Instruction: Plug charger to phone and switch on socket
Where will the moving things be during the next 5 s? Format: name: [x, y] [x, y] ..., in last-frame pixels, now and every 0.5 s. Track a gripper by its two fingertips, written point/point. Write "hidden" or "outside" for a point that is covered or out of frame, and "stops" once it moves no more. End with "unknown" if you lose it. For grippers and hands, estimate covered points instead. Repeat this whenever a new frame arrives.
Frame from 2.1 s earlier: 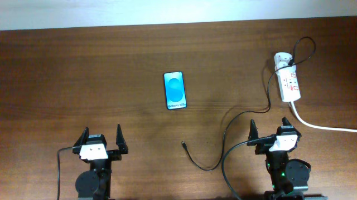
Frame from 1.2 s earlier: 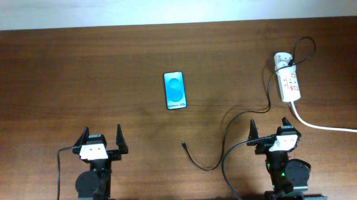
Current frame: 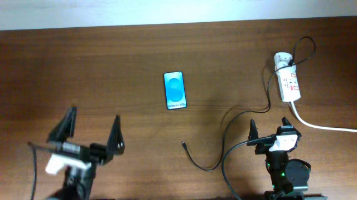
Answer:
robot's left gripper: [73, 107]/[114, 115] [120, 75]/[146, 77] [145, 78]/[173, 77] [157, 87]/[181, 81] [161, 91]/[184, 87] [162, 86]/[185, 82] [163, 90]/[186, 87] [162, 92]/[185, 89] [164, 93]/[184, 91] stops

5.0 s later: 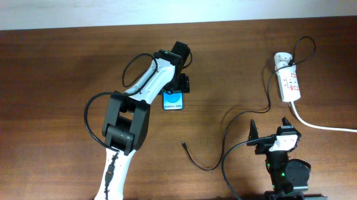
blue-screen Galaxy phone: [172, 91] [170, 90] [174, 83] [181, 72] [173, 63] [168, 61] [168, 58] [170, 56] stops
robot's left gripper: [164, 93]/[183, 91] [162, 93]/[180, 91] [165, 89]/[183, 83] [180, 76]/[187, 59] [171, 70]/[174, 51] [167, 67]/[170, 48] [167, 66]/[170, 45] [170, 64]/[172, 43] stops

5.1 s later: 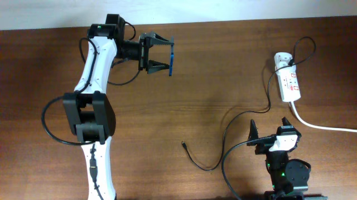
robot's right gripper: [253, 119]/[283, 117] [253, 119]/[282, 117] [232, 134]/[250, 117] [235, 119]/[255, 99] [177, 83]/[208, 80] [157, 63]/[183, 61] [164, 59]/[179, 59] [168, 58]/[177, 58] [170, 58]/[175, 58] [171, 58]/[174, 58] [176, 52]/[177, 52]

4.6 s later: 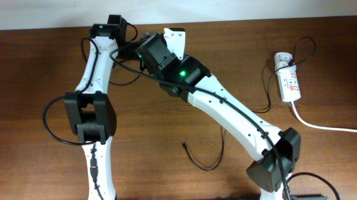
blue-screen Galaxy phone: hidden hidden [173, 51] [172, 52] [172, 52] [172, 52] [172, 53] [173, 54] [159, 56] [148, 58] [143, 59]
robot's left gripper: [174, 64]/[175, 43] [173, 67]/[176, 39] [175, 56]/[175, 45] [175, 53]/[175, 48] [175, 53]/[175, 48] [174, 53]/[174, 48] [173, 53]/[173, 47] [174, 51]/[174, 50] [168, 52]/[168, 52] [145, 57]/[145, 57] [145, 58]/[145, 58]
robot's right gripper: [172, 57]/[173, 57] [181, 51]/[181, 51] [174, 55]/[174, 55] [170, 55]/[170, 56] [169, 55]/[169, 55] [172, 53]/[172, 54] [170, 54]/[170, 55] [165, 32]/[174, 61] [210, 89]/[240, 95] [181, 143]/[193, 137] [180, 151]/[188, 147]

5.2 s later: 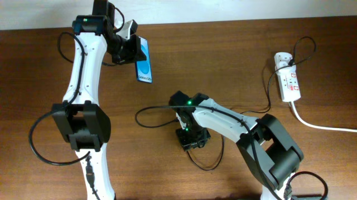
blue-screen Galaxy phone: [143, 59] [143, 59] [143, 59] [148, 52] [148, 32] [155, 33] stops
black charger cable: [247, 111] [247, 111] [247, 111] [247, 110] [236, 81] [235, 79] stops
robot's left gripper: [145, 58]/[145, 58] [145, 58]/[145, 58] [145, 58]/[145, 58] [149, 52]/[150, 51] [152, 28]/[152, 28] [159, 30]/[159, 30] stops
robot's right gripper: [184, 148]/[192, 145] [184, 149]/[189, 148] [184, 150]/[187, 149] [185, 145]/[185, 145] [164, 82]/[164, 81] [163, 77]/[163, 77] [158, 76]/[158, 76] [158, 75]/[158, 75] [159, 73]/[159, 73] [158, 77]/[158, 77] [159, 74]/[159, 74]

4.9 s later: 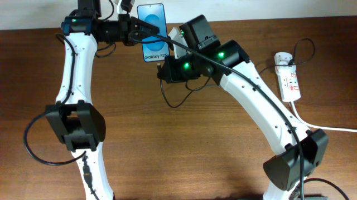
blue-screen Galaxy phone: [153, 33] [153, 32] [153, 32] [153, 32] [153, 32] [153, 32] [152, 31] [150, 31] [150, 30] [152, 36] [159, 55]
black charger cable: [234, 78] [234, 78] [233, 77] [233, 77] [233, 77] [233, 77] [233, 77] [232, 76] [232, 76] [232, 78] [233, 88]
robot's left gripper: [158, 30]/[158, 29] [158, 29]/[158, 29] [158, 30]/[158, 30] [158, 30]/[158, 29] [158, 29]/[158, 29] [158, 29]/[157, 29] [156, 28]/[156, 28] [155, 28]/[155, 28] [155, 28]/[155, 28] [155, 29]/[155, 29] [159, 53]/[159, 53]
robot's right gripper: [159, 75]/[159, 75] [158, 73]/[158, 73] [156, 73]/[156, 73] [157, 73]/[157, 73] [158, 72]/[158, 72] [157, 72]/[157, 72] [156, 70]/[156, 70] [156, 70]/[156, 70] [156, 69]/[156, 69] [156, 67]/[157, 67] [168, 88]/[195, 88]

